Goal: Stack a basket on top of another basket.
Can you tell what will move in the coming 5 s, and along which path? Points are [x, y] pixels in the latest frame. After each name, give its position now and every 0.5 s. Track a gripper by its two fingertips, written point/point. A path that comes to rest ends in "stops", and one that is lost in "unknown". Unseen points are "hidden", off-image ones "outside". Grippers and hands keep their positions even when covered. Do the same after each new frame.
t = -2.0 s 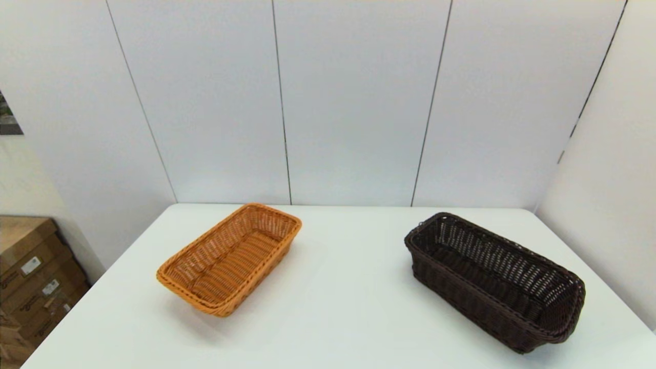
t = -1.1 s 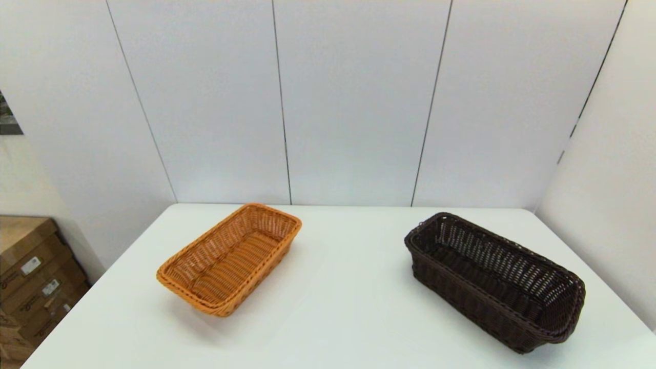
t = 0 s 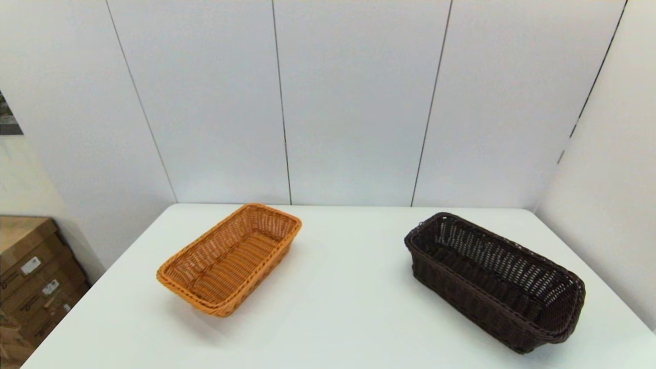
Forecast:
robot's left gripper: outside outside [11, 281]/[84, 273] [80, 267]/[140, 240] [107, 297]/[159, 259] [123, 312]/[171, 273] [149, 309]/[192, 269] [158, 306]/[199, 268] [173, 302]/[210, 266] [186, 304]/[223, 270] [198, 301]/[224, 277]

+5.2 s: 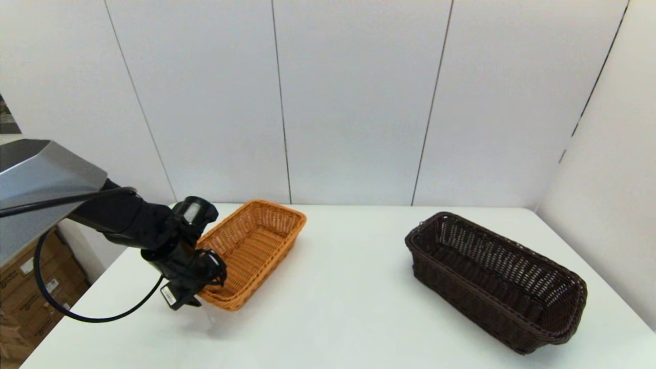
orange wicker basket: [241, 256] [253, 255] [272, 254] [293, 279] [319, 289] [329, 292] stops
robot's left gripper: [204, 298]/[222, 282] [212, 290]/[217, 285] [219, 275]/[225, 271] [235, 285]/[241, 283] [264, 289]/[270, 287] [271, 291]/[276, 290] [273, 292]/[278, 290] [273, 292]/[278, 290] [273, 293]/[278, 291] [270, 294]/[280, 291] [261, 292]/[289, 283]

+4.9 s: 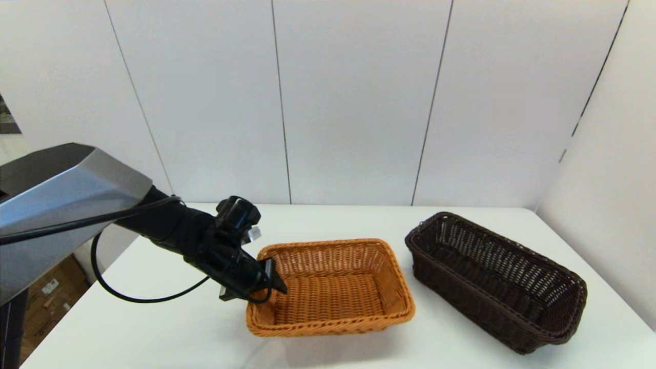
robot's left gripper: [263, 296]/[288, 288] [250, 257]/[285, 247] [161, 247]/[213, 245] [13, 356]/outside outside outside outside outside outside outside outside

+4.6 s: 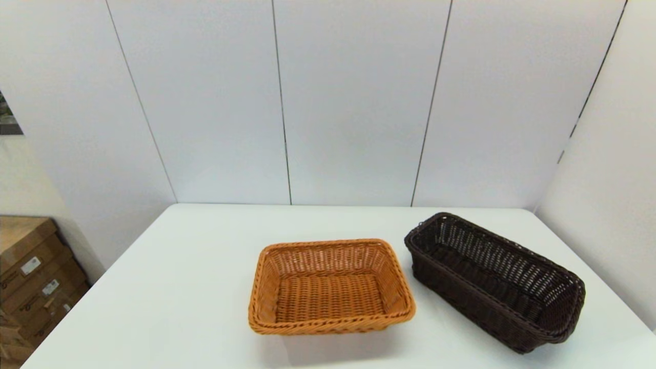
robot's right gripper: outside outside outside outside outside outside outside [607, 319]/outside [546, 285]/[608, 293] [514, 275]/[570, 288] [514, 287]/[571, 301]

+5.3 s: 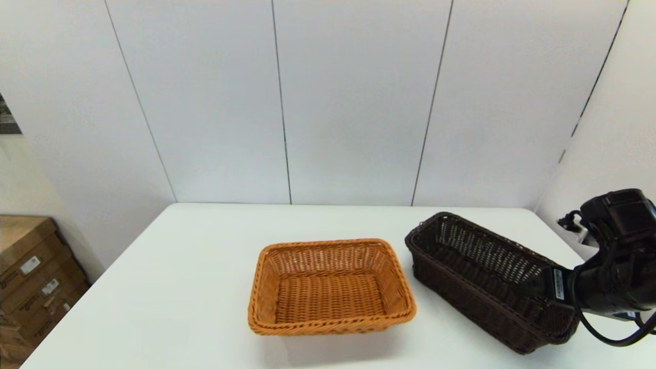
dark brown wicker basket: [493, 282] [493, 282] [493, 282] [493, 282] [493, 282] [490, 281] [487, 278] [482, 267] [487, 259] [494, 247] [495, 226]
robot's right gripper: [517, 300]/[576, 315] [523, 295]/[583, 313] [529, 295]/[590, 314] [527, 308]/[589, 329] [523, 323]/[582, 345] [542, 330]/[563, 338] [544, 322]/[555, 326] [539, 292]/[547, 296] [545, 277]/[552, 281] [553, 264]/[560, 269] [549, 249]/[554, 254]

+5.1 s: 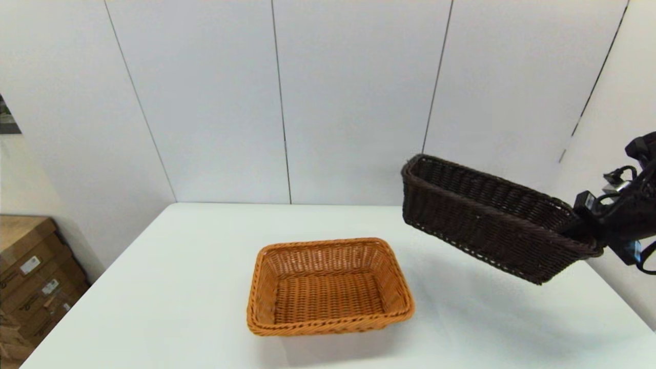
dark brown wicker basket: [494, 219] [452, 217] [390, 228] [347, 232] [324, 241] [319, 252] [320, 249] [326, 251] [326, 254] [323, 257] [322, 261]
robot's right gripper: [542, 242]/[547, 248] [497, 238]/[502, 244] [448, 240]/[454, 245] [416, 240]/[422, 244] [397, 240]/[404, 243] [389, 245]/[396, 247] [387, 240]/[393, 243] [391, 243]/[397, 245] [385, 242]/[391, 244] [383, 248]/[389, 250] [383, 251]/[389, 253]

